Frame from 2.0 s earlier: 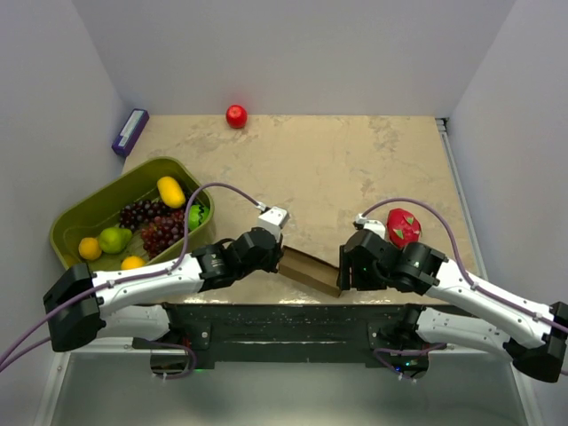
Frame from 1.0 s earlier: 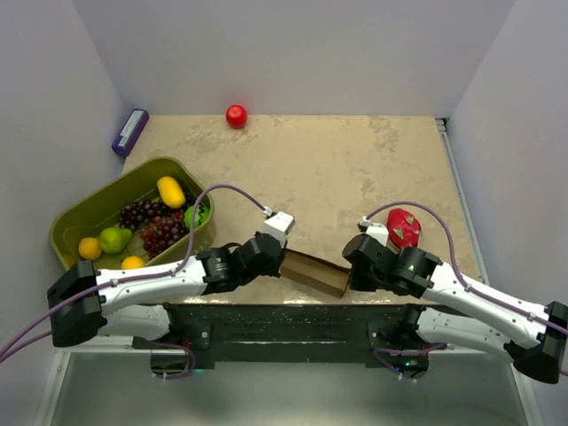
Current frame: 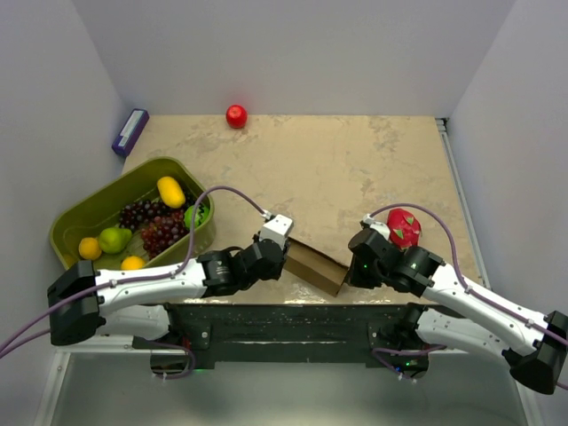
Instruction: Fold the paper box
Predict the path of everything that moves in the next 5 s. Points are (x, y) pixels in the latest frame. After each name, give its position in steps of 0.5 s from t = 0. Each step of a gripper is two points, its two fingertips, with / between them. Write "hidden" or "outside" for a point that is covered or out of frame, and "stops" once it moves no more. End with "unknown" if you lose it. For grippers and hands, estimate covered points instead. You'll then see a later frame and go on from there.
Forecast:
robot's left gripper: (275, 254)/(285, 258) (273, 239)/(291, 246) (281, 244)/(295, 249) (283, 246)/(293, 250) (285, 247)/(295, 251) (284, 247)/(294, 251) (285, 247)/(293, 250) (285, 247)/(294, 250) (280, 245)/(296, 251) (274, 243)/(291, 252) (277, 247)/(287, 253)

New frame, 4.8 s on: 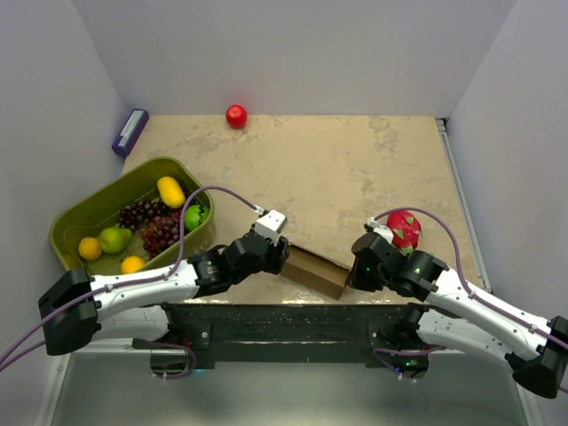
robot's left gripper: (274, 245)/(288, 253) (282, 247)/(288, 251) (286, 248)/(287, 248) (287, 249)/(287, 249) (287, 250)/(287, 250) (286, 251)/(286, 251) (287, 250)/(287, 250) (285, 251)/(285, 251) (282, 250)/(282, 250) stops

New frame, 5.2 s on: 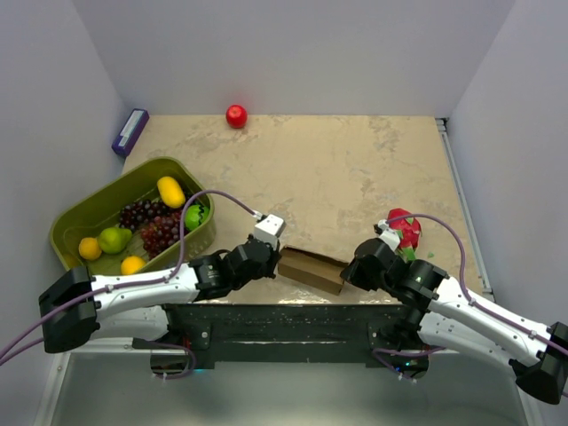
robot's left gripper: (280, 254)/(280, 254) (280, 255)/(280, 255) (280, 255)/(280, 255) (281, 256)/(281, 256) (281, 256)/(281, 256) (279, 256)/(281, 257) (267, 257)/(279, 263) (270, 252)/(284, 259) (275, 241)/(289, 246) (275, 252)/(286, 256) (276, 257)/(285, 260)
robot's right gripper: (344, 274)/(347, 275) (342, 276)/(360, 283) (342, 273)/(361, 279) (337, 260)/(354, 269) (336, 262)/(353, 271) (337, 263)/(351, 271) (339, 264)/(351, 272) (339, 264)/(351, 272) (341, 265)/(353, 272) (342, 266)/(355, 274) (343, 267)/(361, 278)

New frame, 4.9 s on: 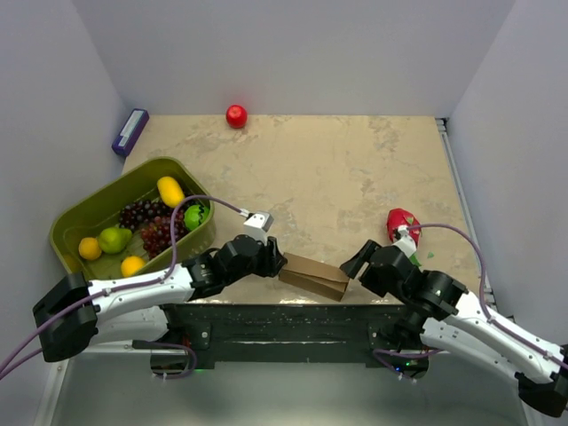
brown paper box: (314, 276) (314, 276) (314, 276) (314, 276) (311, 275) (310, 276) (310, 277) (309, 271) (313, 248) (317, 231) (315, 246)
robot's left gripper: (275, 257)/(285, 260) (278, 258)/(286, 260) (278, 258)/(286, 260) (278, 259)/(285, 261) (275, 258)/(284, 261) (268, 258)/(286, 264) (269, 260)/(287, 266) (280, 259)/(287, 261) (287, 230)/(294, 233) (287, 233)/(301, 244) (290, 225)/(312, 243)
robot's right gripper: (342, 266)/(360, 277) (351, 278)/(366, 288) (348, 278)/(362, 287) (348, 286)/(358, 291) (343, 284)/(356, 291) (339, 276)/(358, 286) (333, 269)/(352, 279) (332, 274)/(342, 279) (335, 244)/(346, 246) (333, 237)/(350, 239) (318, 237)/(347, 239)

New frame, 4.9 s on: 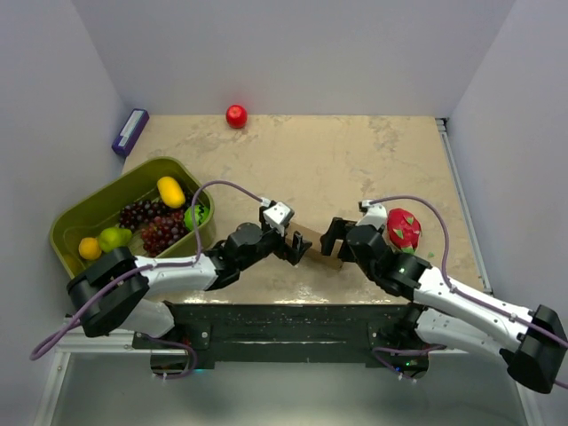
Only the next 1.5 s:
brown paper box: (315, 246) (315, 247) (313, 247) (302, 260)
robot's left gripper: (290, 224)/(311, 242) (285, 225)/(307, 242) (279, 225)/(302, 239) (264, 239)/(287, 254)

